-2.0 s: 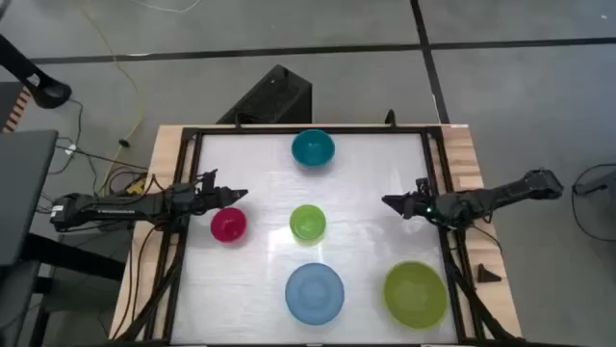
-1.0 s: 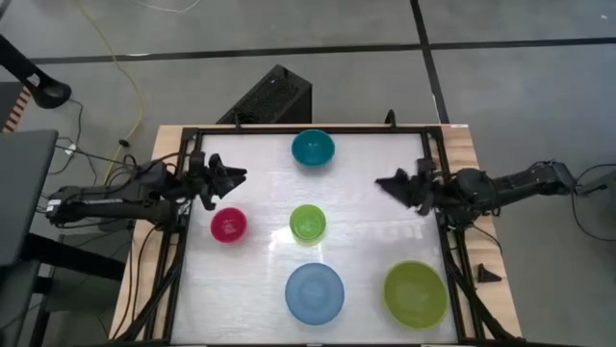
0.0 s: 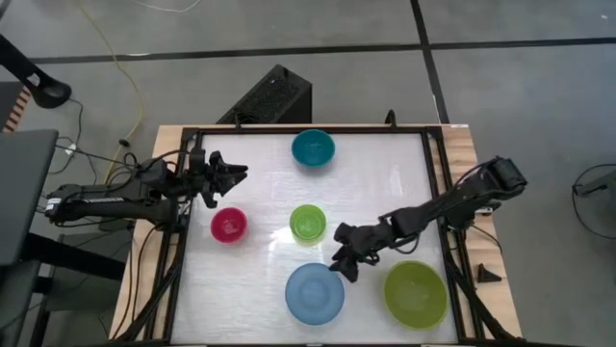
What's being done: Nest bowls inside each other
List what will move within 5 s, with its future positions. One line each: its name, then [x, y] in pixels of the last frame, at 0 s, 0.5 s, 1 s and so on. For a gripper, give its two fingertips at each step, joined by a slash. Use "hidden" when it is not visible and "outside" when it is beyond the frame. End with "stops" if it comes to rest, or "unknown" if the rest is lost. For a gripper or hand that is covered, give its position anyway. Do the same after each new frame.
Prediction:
light blue bowl: [315, 294] [318, 287] [322, 280] [354, 267] [397, 277] [417, 293] [414, 291] [412, 289] stops
robot's right gripper: [329, 268]/[332, 259] [326, 278]/[330, 270] [326, 267]/[326, 266] [357, 243]/[357, 242] [408, 253]/[408, 252] [431, 270]/[431, 270] [424, 271]/[425, 270] [414, 275]/[424, 266] [411, 263]/[421, 254] [393, 238]/[400, 230] [358, 202]/[364, 191]

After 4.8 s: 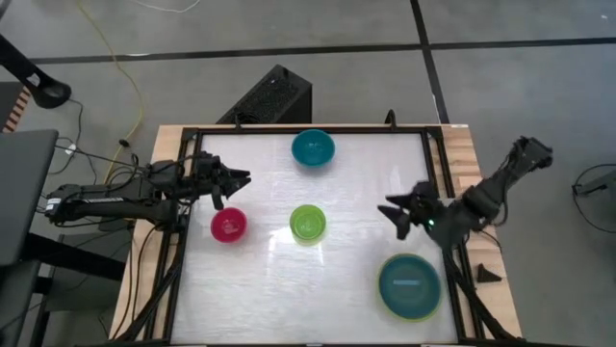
teal bowl: [313, 148] [313, 148] [313, 148] [313, 148] [315, 147] [326, 158] [350, 198] [387, 246] [412, 275] [411, 284] [404, 289]
robot's left gripper: [250, 173]/[251, 178] [250, 172]/[251, 177] [250, 172]/[251, 176] [255, 166]/[257, 168] [270, 166]/[272, 169] [266, 154]/[268, 157] [263, 150]/[265, 154] [268, 161]/[268, 166] [267, 159]/[267, 163] stops
robot's right gripper: [378, 206]/[386, 197] [335, 190]/[339, 178] [321, 179]/[323, 166] [314, 167]/[315, 155] [314, 166]/[315, 162] [326, 170]/[326, 170] [349, 213]/[349, 212] [381, 266]/[381, 265] [404, 295]/[405, 294] [400, 307]/[401, 305] [393, 314]/[400, 300]

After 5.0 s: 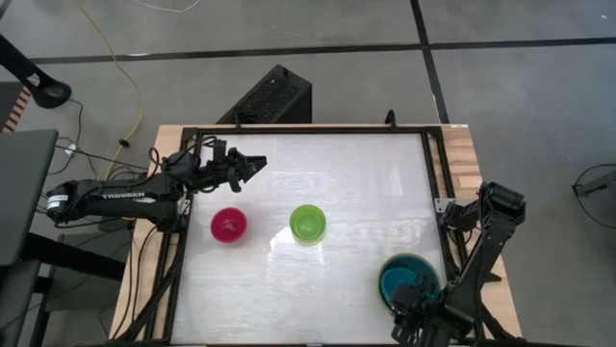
small lime green bowl: [308, 223] [308, 223] [308, 223] [308, 223] [308, 223] [308, 223] [308, 223] [308, 223] [311, 225] [322, 221] [355, 228]
robot's left gripper: [266, 157]/[267, 161] [267, 158]/[267, 161] [266, 157]/[267, 161] [266, 157]/[267, 161] [267, 158]/[267, 161] [270, 196]/[270, 200] [268, 211]/[269, 216] [268, 209]/[269, 213] [268, 210]/[269, 214] [268, 207]/[269, 211] [268, 204]/[269, 209]
robot's right gripper: [393, 314]/[400, 300] [386, 309]/[395, 294] [400, 304]/[400, 304] [402, 309]/[402, 309] [400, 305]/[401, 304] [372, 270]/[378, 260] [341, 252]/[344, 240] [321, 247]/[319, 238] [317, 245]/[316, 236] [324, 237]/[324, 237] [355, 248]/[355, 247]

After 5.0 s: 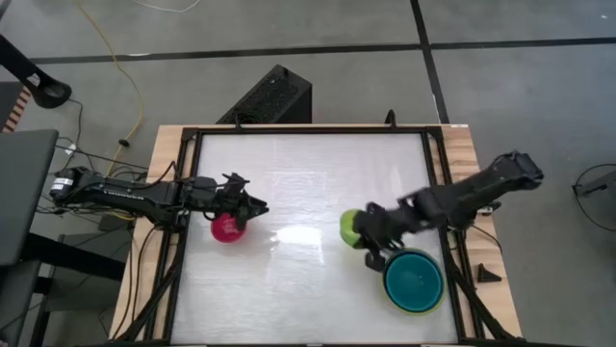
small lime green bowl: [355, 228] [385, 259] [408, 284] stops
small pink bowl: [228, 225] [228, 225] [228, 225] [228, 225] [228, 225] [228, 225] [228, 225] [229, 225] [251, 228] [286, 233] [327, 264]
robot's left gripper: [268, 204]/[269, 209] [268, 204]/[269, 209] [268, 204]/[269, 209] [268, 204]/[269, 209] [268, 205]/[269, 209] [257, 222]/[260, 226] [247, 225]/[251, 228] [234, 236]/[239, 241] [235, 241]/[239, 246] [289, 251]/[289, 251] [334, 275]/[334, 275]
robot's right gripper: [355, 248]/[355, 247] [392, 293]/[392, 292] [403, 304]/[403, 303] [403, 299]/[406, 295] [394, 296]/[404, 285] [384, 252]/[391, 241] [387, 221]/[394, 209] [386, 218]/[394, 206] [386, 222]/[393, 210] [385, 219]/[393, 207] [389, 227]/[395, 215]

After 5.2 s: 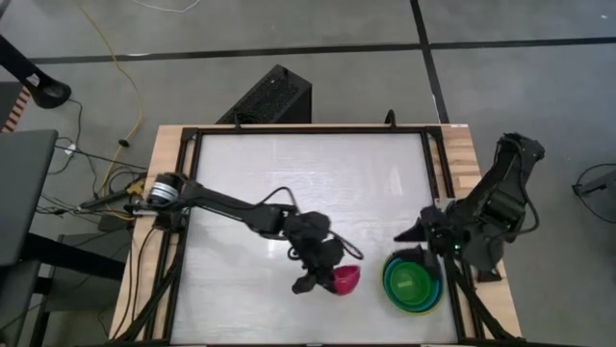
small pink bowl: [344, 280] [351, 284] [358, 288] [362, 292] [363, 286] [381, 275] [407, 276] [410, 281] [410, 285] [410, 289] [410, 291]
robot's left gripper: [339, 293]/[339, 293] [347, 294]/[347, 294] [343, 297]/[343, 297] [348, 296]/[348, 296] [369, 278]/[363, 281] [375, 234]/[366, 239] [373, 213]/[365, 216] [374, 210]/[366, 214] [372, 213]/[364, 216] stops
robot's right gripper: [393, 252]/[394, 237] [392, 275]/[390, 259] [386, 282]/[380, 264] [380, 304]/[371, 290] [379, 305]/[378, 304] [384, 291]/[384, 290] [410, 294]/[410, 292] [410, 305]/[410, 303] [400, 310]/[404, 298] [401, 278]/[408, 270] [415, 268]/[415, 268]

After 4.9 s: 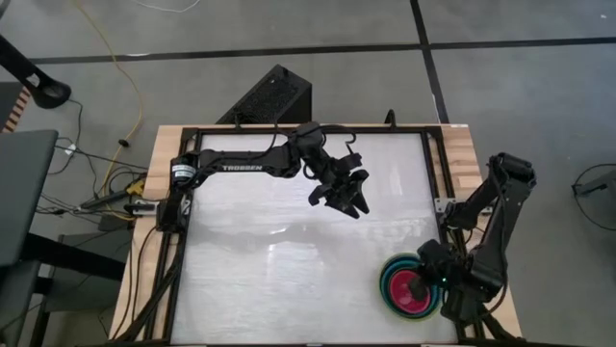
robot's left gripper: [368, 213]/[359, 217] [368, 213]/[359, 216] [367, 209]/[358, 212] [329, 175]/[322, 182] [291, 167]/[288, 175] [225, 149]/[223, 159] [181, 146]/[180, 155] [214, 166]/[212, 173] [223, 173]/[222, 179] [235, 183]/[234, 189] [250, 194]/[249, 199]
robot's right gripper: [414, 266]/[415, 266] [412, 262]/[412, 262] [402, 255]/[405, 253] [403, 231]/[405, 225] [421, 206]/[420, 200] [427, 179]/[425, 174] [420, 189]/[419, 184] [414, 180]/[415, 176] [423, 148]/[427, 147] [435, 141]/[441, 141] [417, 163]/[421, 162]

